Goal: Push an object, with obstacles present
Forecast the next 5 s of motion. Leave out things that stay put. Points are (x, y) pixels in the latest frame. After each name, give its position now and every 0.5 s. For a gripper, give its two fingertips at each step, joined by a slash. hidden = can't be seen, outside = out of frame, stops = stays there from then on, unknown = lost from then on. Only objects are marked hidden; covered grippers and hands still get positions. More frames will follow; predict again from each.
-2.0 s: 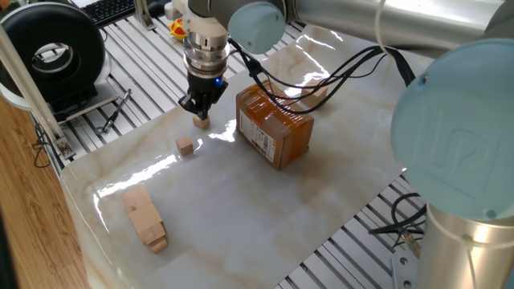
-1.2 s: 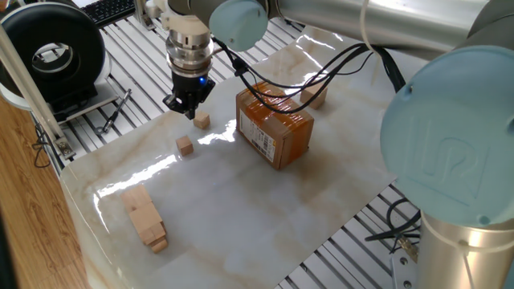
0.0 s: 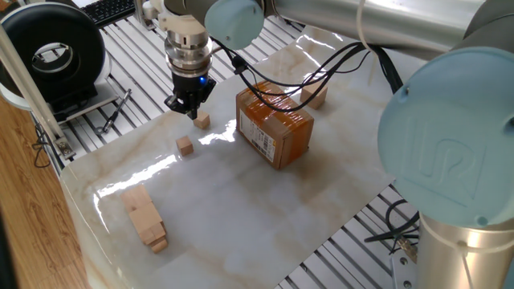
small wooden cube: (202, 120) (202, 120) (202, 120) (203, 119) (210, 114) (218, 110) (225, 106) (232, 103) (238, 101) hidden hidden
gripper: (192, 116)/(192, 116) (191, 117)/(192, 117) (187, 121)/(188, 121) (187, 123)/(188, 123) (197, 118)/(197, 117) (211, 110)/(212, 109) (209, 111)/(210, 111) (211, 110)/(211, 110) (231, 100)/(232, 100) (237, 98)/(238, 97) (250, 92)/(250, 91)

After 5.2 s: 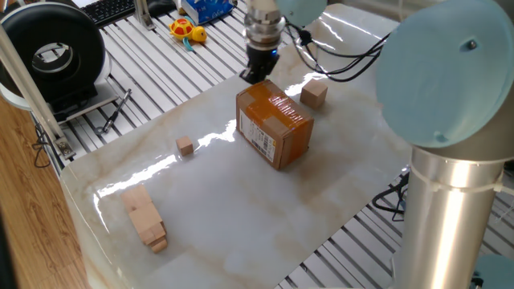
gripper: (257, 89)/(257, 89) (263, 87)/(264, 87) (262, 88)/(263, 87) (261, 88)/(262, 88) (257, 89)/(257, 89) (253, 87)/(253, 87) (252, 81)/(253, 81) (258, 76)/(258, 76) (263, 76)/(263, 76) stops

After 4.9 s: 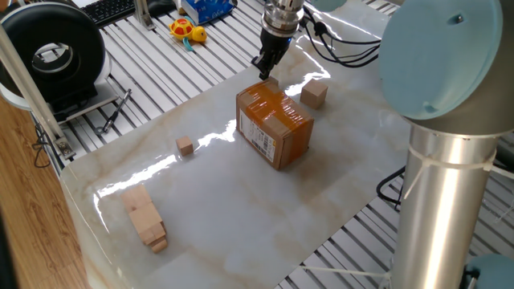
small wooden cube: (271, 84) (272, 85) (277, 87) (282, 91) (286, 94) (290, 98) (292, 100) (295, 103) (299, 106) (303, 108) (305, 109)
gripper: (263, 78)/(263, 78) (263, 79)/(263, 79) (267, 82)/(268, 81) (272, 84)/(272, 84) (277, 88)/(277, 88) (280, 93)/(281, 92) (283, 96)/(283, 95) (284, 96)/(284, 96) (286, 97)/(286, 97) (295, 100)/(296, 100) (298, 99)/(298, 98)

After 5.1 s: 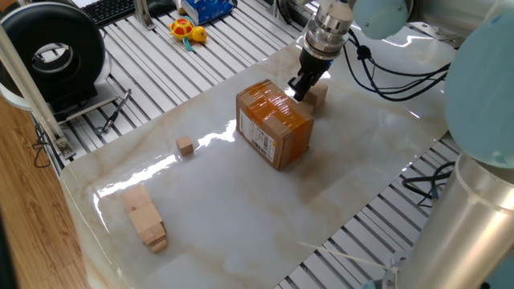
small wooden cube: (305, 109) (305, 109) (305, 109) (308, 112) (311, 114) (315, 117) (317, 118) (324, 121) (331, 124) stops
gripper: (297, 98)/(297, 98) (294, 98)/(294, 98) (294, 98)/(294, 98) (292, 98)/(293, 98) (296, 102)/(297, 102) (304, 109)/(305, 109) (307, 110)/(308, 110) (314, 113)/(314, 113) (321, 116)/(321, 116) (321, 115)/(321, 115) (316, 115)/(317, 115)

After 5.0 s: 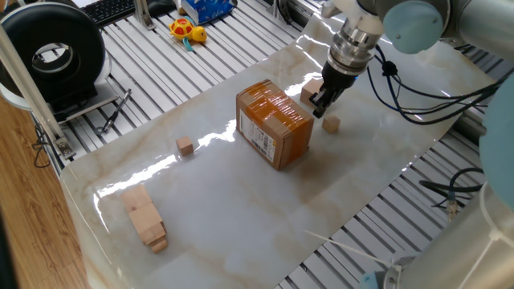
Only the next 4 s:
gripper: (316, 115)/(317, 115) (317, 118)/(317, 118) (321, 122)/(321, 122) (328, 122)/(329, 122) (327, 121)/(327, 121) (319, 114)/(320, 113) (316, 107)/(317, 106) (313, 97)/(314, 97) (308, 90)/(308, 90)

